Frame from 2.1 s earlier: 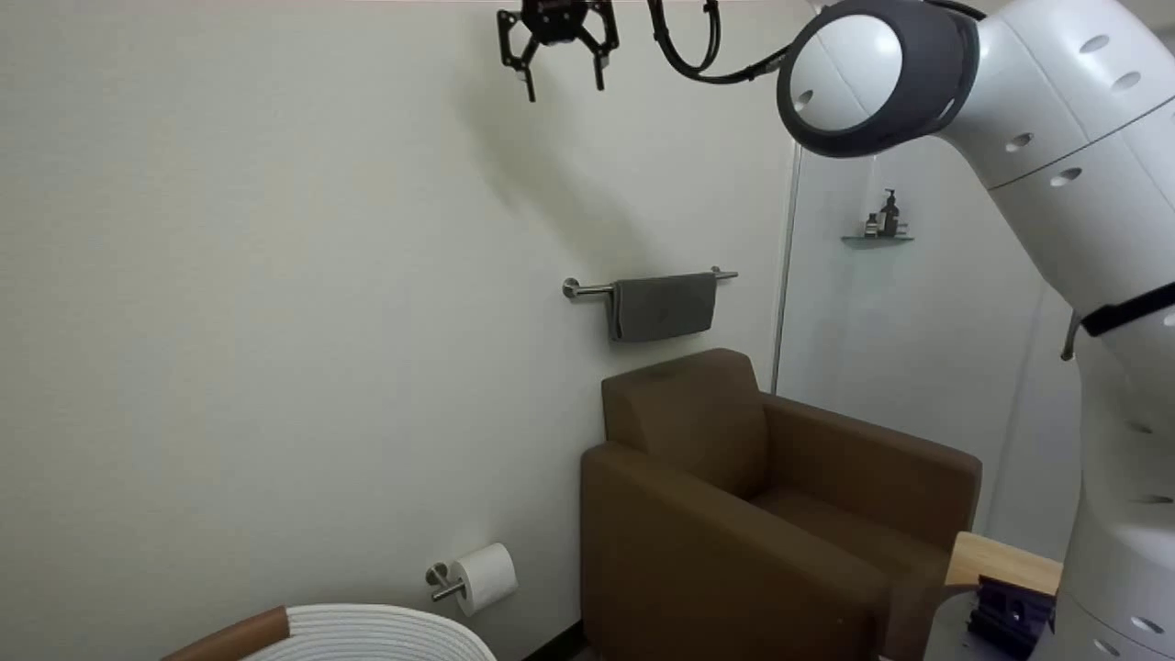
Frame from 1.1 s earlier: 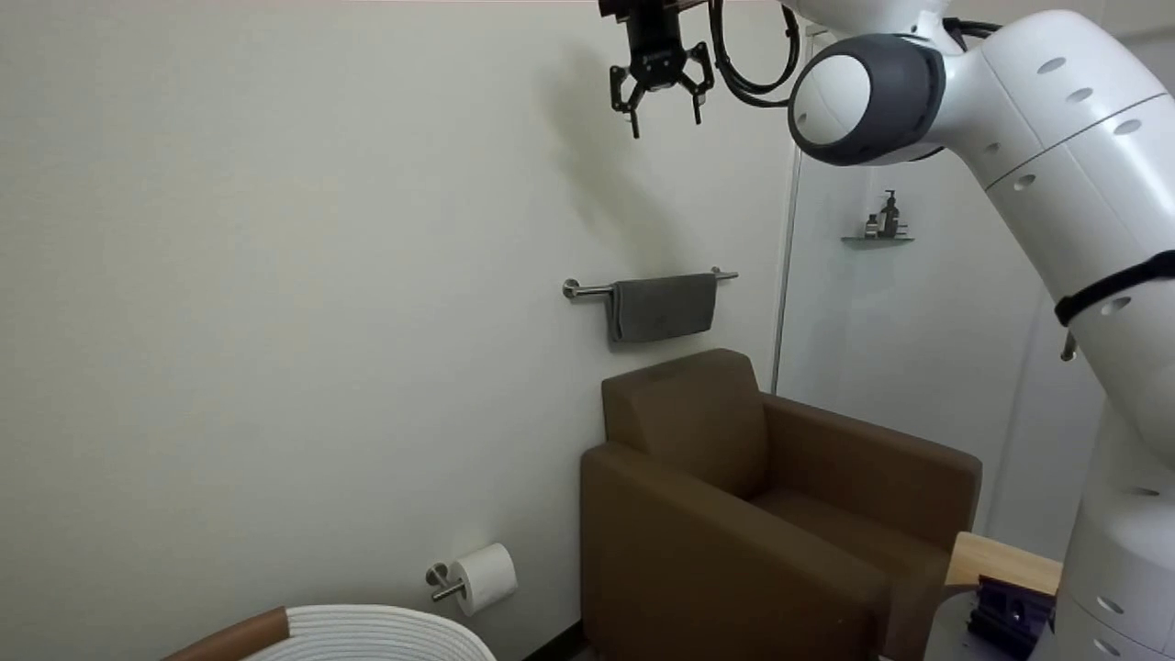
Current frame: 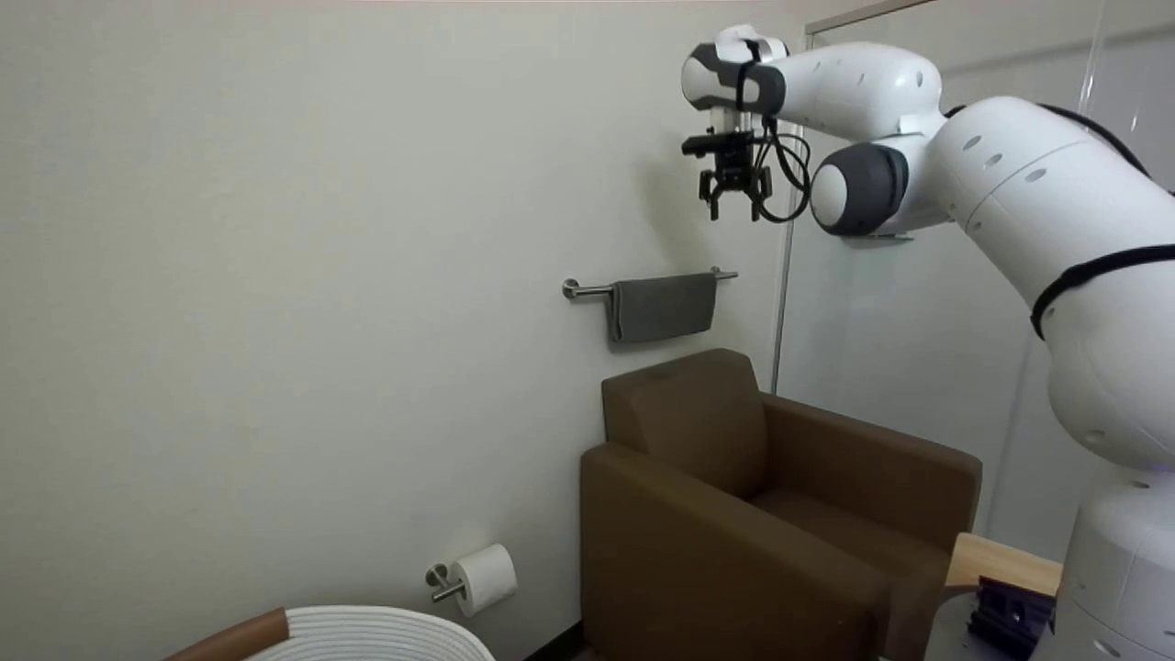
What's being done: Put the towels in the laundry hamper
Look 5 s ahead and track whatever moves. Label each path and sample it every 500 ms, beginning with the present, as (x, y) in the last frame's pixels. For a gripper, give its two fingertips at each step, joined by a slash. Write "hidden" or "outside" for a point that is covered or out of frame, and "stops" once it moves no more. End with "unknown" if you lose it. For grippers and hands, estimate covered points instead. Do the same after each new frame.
gripper: (754, 219)/(717, 218) (767, 287)/(731, 288) (766, 290)/(730, 290) (788, 335)/(753, 332) (759, 345)/(727, 333) (736, 340)/(703, 328) (731, 339)/(700, 323) (762, 335)/(735, 310) (787, 331)/(767, 299) (756, 332)/(740, 297) (727, 345)/(707, 311)

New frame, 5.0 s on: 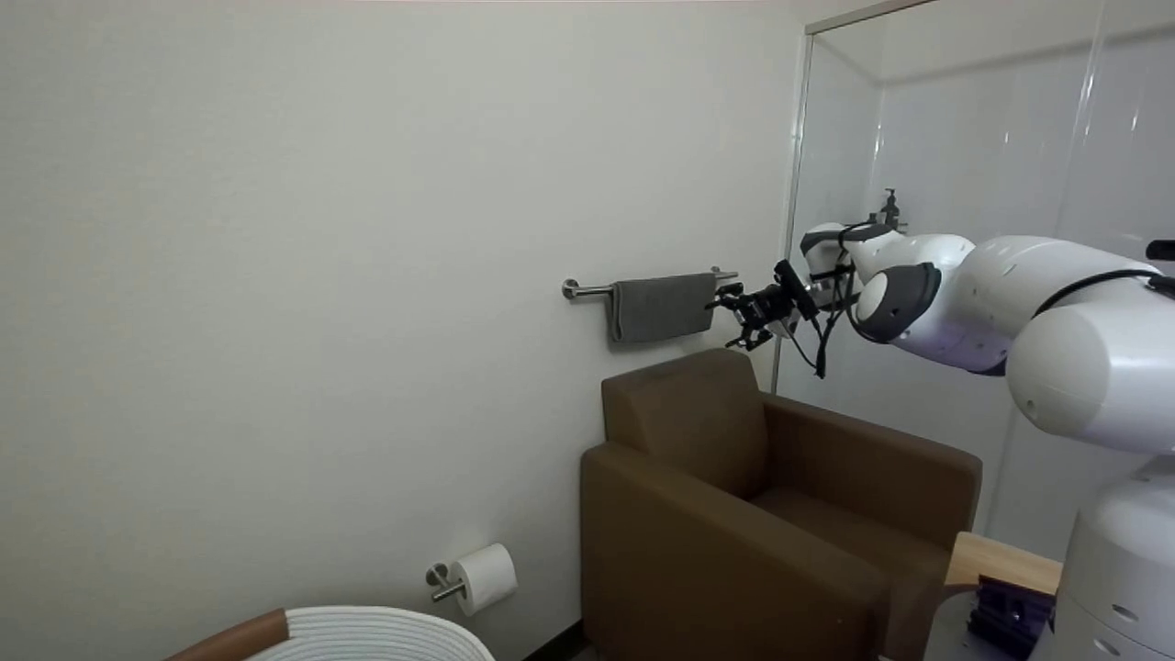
gripper: (727, 345)/(707, 311) (691, 359)/(668, 326) (642, 403)/(612, 373) (648, 398)/(620, 376) (661, 382)/(634, 362) (654, 387)/(626, 371) (614, 394)/(584, 393) (618, 349)/(592, 360) (626, 313)/(606, 334) (633, 281)/(612, 304) (650, 291)/(628, 311)

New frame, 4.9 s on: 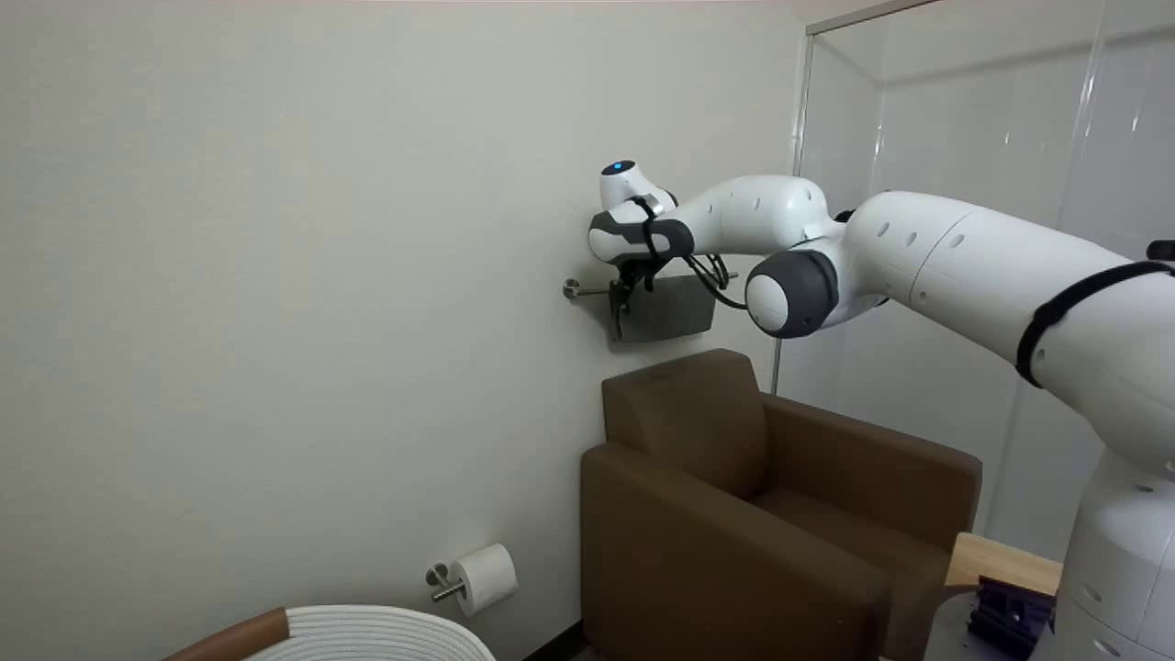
gripper: (650, 290)/(628, 311) (640, 296)/(618, 317) (633, 298)/(612, 319) (638, 297)/(617, 318) (647, 295)/(625, 316) (640, 297)/(617, 316) (623, 302)/(600, 322) stops

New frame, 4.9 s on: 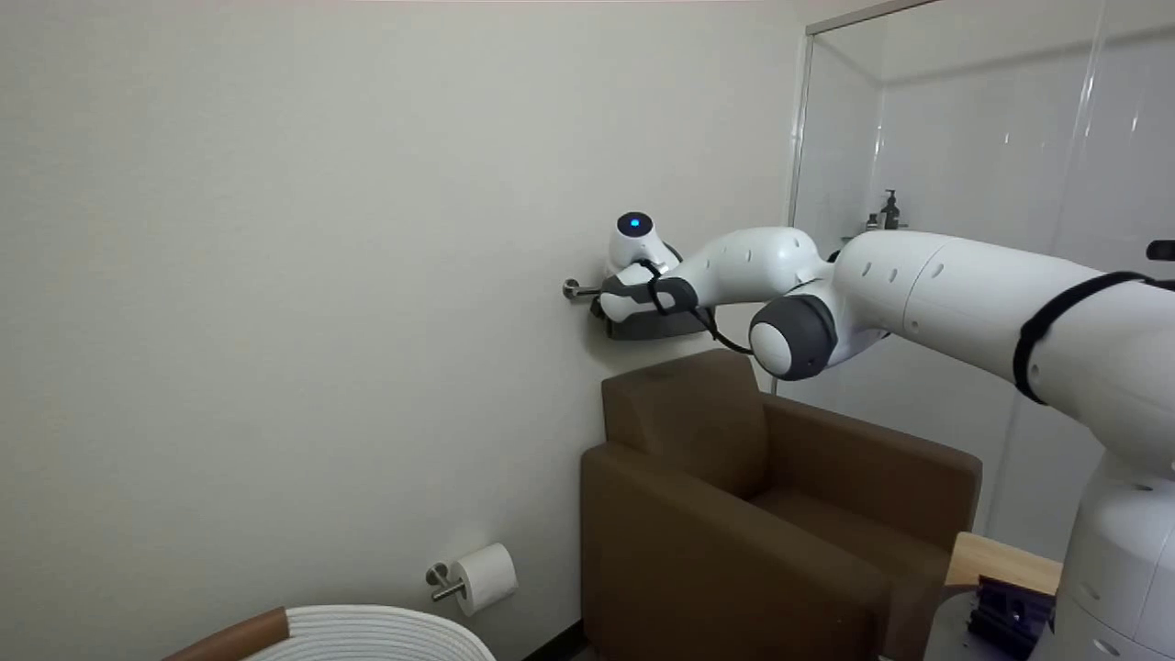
gripper: (628, 299)/(602, 316) (627, 300)/(601, 317) (624, 301)/(598, 319) (625, 297)/(599, 317) (639, 281)/(612, 300) (652, 274)/(634, 290) (651, 287)/(647, 293) (649, 294)/(646, 298) (640, 281)/(637, 284) (650, 260)/(648, 263) (666, 278)/(664, 280)

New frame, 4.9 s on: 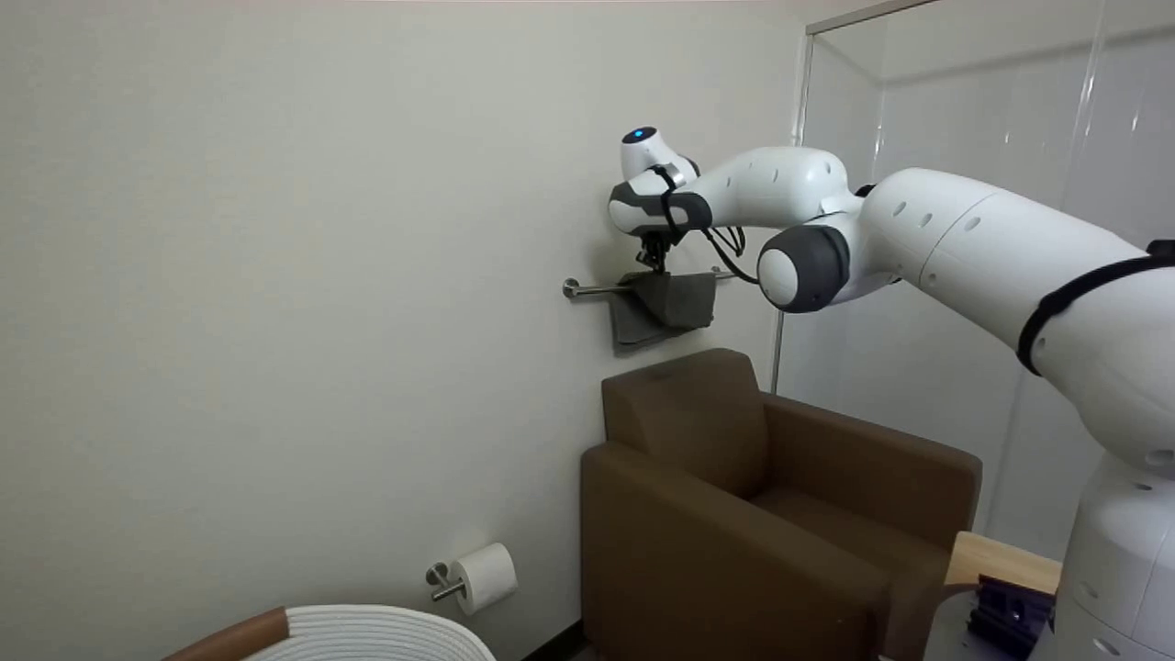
gripper: (663, 271)/(660, 273) (671, 290)/(670, 291) (677, 290)/(676, 292) (659, 284)/(648, 291) (666, 288)/(645, 298) (673, 308)/(660, 314) (656, 293)/(653, 294) (642, 299)/(641, 299) (654, 308)/(644, 310) (653, 302)/(634, 308) (641, 295)/(622, 300)

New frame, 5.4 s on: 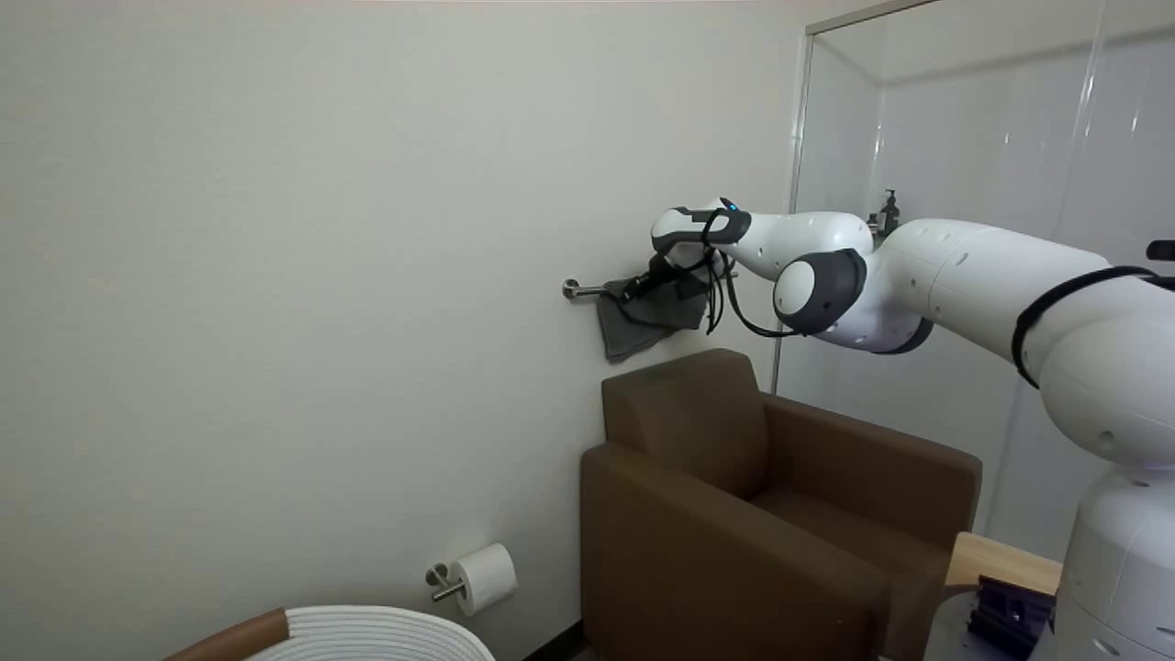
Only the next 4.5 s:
dark gray towel: (650, 312) (650, 312) (646, 312) (635, 296) (623, 267) (612, 242) (571, 239) (515, 231) (441, 198) (425, 186)
gripper: (634, 298)/(623, 301) (629, 299)/(626, 300) (625, 300)/(623, 301) (623, 273)/(621, 274) (622, 225)/(619, 227) (604, 179)/(600, 181) (591, 180)/(588, 182) (499, 167)/(495, 168) (437, 100)/(433, 103) (430, 94)/(426, 97)

